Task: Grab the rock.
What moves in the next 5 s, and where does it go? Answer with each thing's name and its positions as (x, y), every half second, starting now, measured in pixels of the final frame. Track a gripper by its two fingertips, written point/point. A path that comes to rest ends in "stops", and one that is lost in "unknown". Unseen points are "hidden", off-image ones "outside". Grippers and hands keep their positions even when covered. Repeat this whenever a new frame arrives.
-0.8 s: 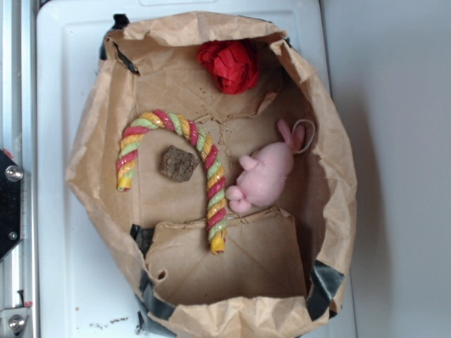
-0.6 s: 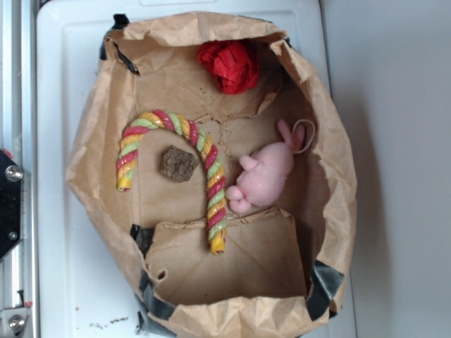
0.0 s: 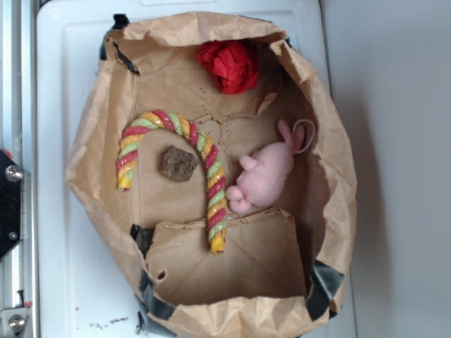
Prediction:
black robot gripper: outside (62, 151)/(70, 296) (150, 126)/(156, 270) (159, 113)/(182, 249) (134, 108)/(169, 239) (129, 107)/(168, 235) (146, 109)/(183, 228) (160, 111)/(192, 217) (158, 115)/(188, 209) (159, 121)/(188, 210) (167, 131)/(193, 217)

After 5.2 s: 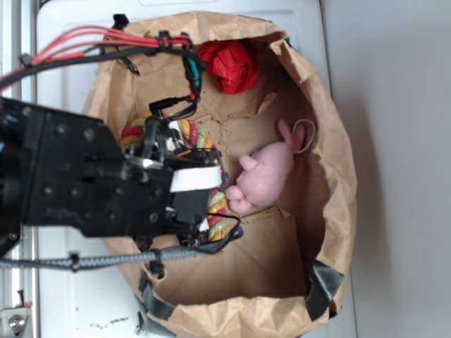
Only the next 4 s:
black robot gripper: (173, 136)/(197, 218) (177, 139)/(197, 219) (180, 146)/(192, 229) (194, 133)/(199, 214) (190, 128)/(198, 206) (179, 128)/(184, 199) (178, 139)/(178, 190) (178, 146)/(179, 185) (182, 146)/(185, 192)

